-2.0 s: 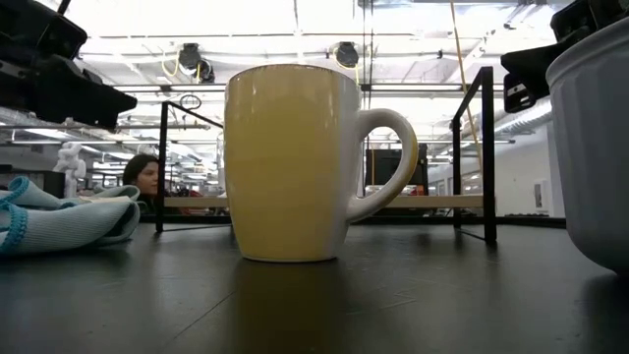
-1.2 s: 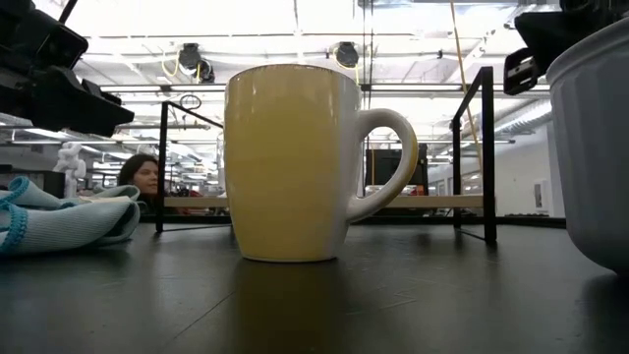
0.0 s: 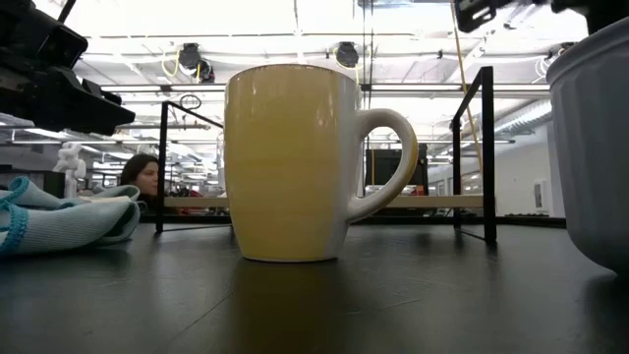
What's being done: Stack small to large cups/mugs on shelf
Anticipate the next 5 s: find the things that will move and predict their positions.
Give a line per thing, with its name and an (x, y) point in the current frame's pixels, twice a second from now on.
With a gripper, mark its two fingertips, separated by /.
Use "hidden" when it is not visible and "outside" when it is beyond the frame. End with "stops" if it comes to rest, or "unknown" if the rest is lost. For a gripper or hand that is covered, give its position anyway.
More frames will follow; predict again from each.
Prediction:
gray ribbed mug: (603, 148) (603, 148) (603, 148) (603, 148) (603, 148) (603, 148) (603, 148) (603, 148) (610, 143) (614, 141) (595, 85)
right gripper: (598, 25)/(602, 28) outside outside outside (595, 82)/(537, 114) (604, 99)/(543, 140) (604, 103)/(543, 145) (599, 106)/(550, 141) (595, 111)/(568, 135) (592, 110)/(575, 129) (578, 47)/(560, 65)

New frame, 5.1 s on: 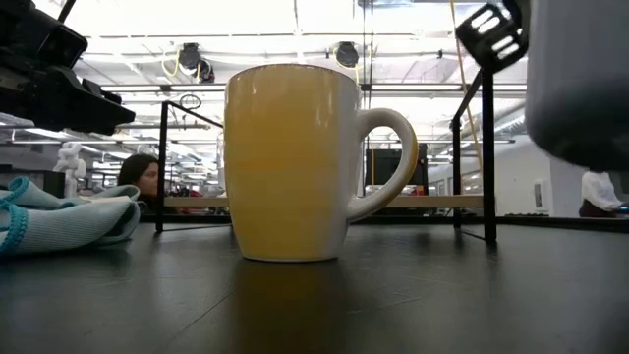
gray ribbed mug: (592, 74) (593, 75) (584, 84) (565, 51) (489, 36) (414, 63) (368, 98) (347, 126) (339, 144) (335, 153) (336, 154)
right gripper: (575, 34)/(557, 52) (599, 37)/(582, 54) (596, 55)/(578, 70) (584, 29)/(567, 43) (514, 13)/(502, 24) (438, 40)/(438, 47) (386, 78)/(392, 84) (359, 106)/(366, 111) (348, 125)/(355, 130) (342, 134)/(350, 139) (342, 135)/(350, 139)

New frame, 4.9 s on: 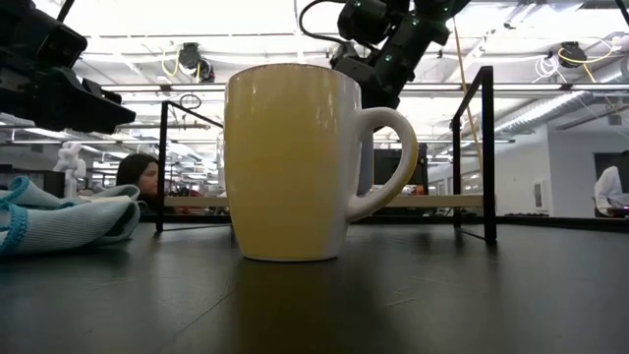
right gripper: (344, 135)/(352, 140) (336, 134)/(344, 139) (335, 134)/(343, 139) (336, 135)/(344, 140) (337, 135)/(344, 140) (340, 135)/(348, 139) (348, 134)/(356, 139) (356, 134)/(364, 138) stops

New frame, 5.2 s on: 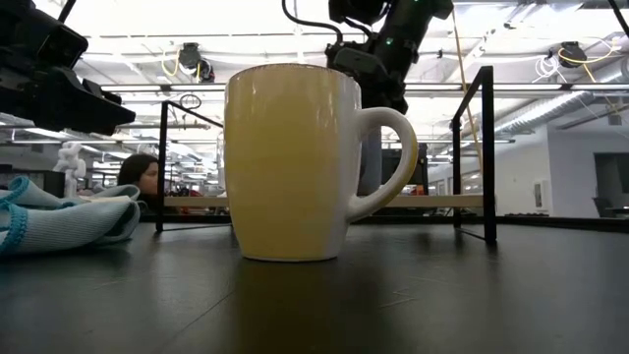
left gripper: (135, 117)/(132, 113) (135, 117)/(132, 113) (135, 117)/(132, 113) (135, 121)/(132, 117) (132, 120)/(130, 114) (129, 115)/(126, 106) (126, 111)/(124, 100) (128, 101)/(126, 94) (130, 95)/(128, 91) (131, 94)/(128, 90) (153, 83)/(150, 79)
right gripper: (358, 134)/(369, 138) (349, 132)/(370, 136) (345, 130)/(369, 134) (350, 115)/(372, 120) (371, 88)/(387, 92) (399, 60)/(409, 63) (434, 40)/(439, 42) (471, 55)/(475, 58) (482, 49)/(485, 53) (481, 40)/(484, 44) (481, 43)/(484, 47)

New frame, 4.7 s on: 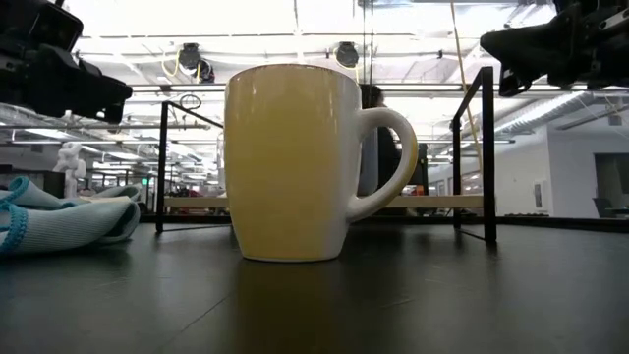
left gripper: (132, 93)/(129, 89) (168, 76)/(164, 72) (204, 59)/(200, 55) (240, 42)/(236, 37) (284, 64)/(280, 59) (288, 76)/(286, 65) (281, 84)/(283, 68) (273, 92)/(279, 78) (276, 91)/(283, 77) (262, 102)/(278, 91) (268, 105)/(271, 96)
right gripper: (481, 39)/(484, 43) (481, 46)/(484, 50) (481, 53)/(484, 57) (481, 60)/(484, 64) (481, 62)/(484, 66) (481, 62)/(484, 66) (481, 61)/(484, 65) (481, 61)/(484, 65) (481, 62)/(484, 66) (480, 65)/(483, 69) (480, 67)/(483, 71)

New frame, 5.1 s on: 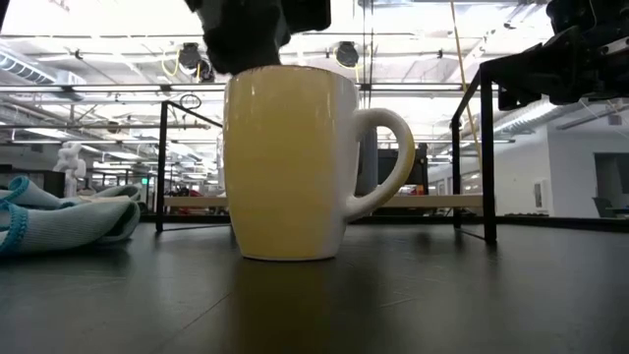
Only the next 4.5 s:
yellow and white mug: (301, 162) (301, 162) (301, 162) (301, 162) (298, 156) (279, 147) (233, 134) (238, 119) (312, 73) (359, 22)
left gripper: (270, 104)/(270, 96) (270, 106)/(248, 106) (262, 110)/(242, 113) (261, 112)/(242, 116) (261, 106)/(247, 111) (253, 93)/(245, 100) (230, 71)/(230, 81) (226, 38)/(231, 47) (263, 0)/(267, 8) outside

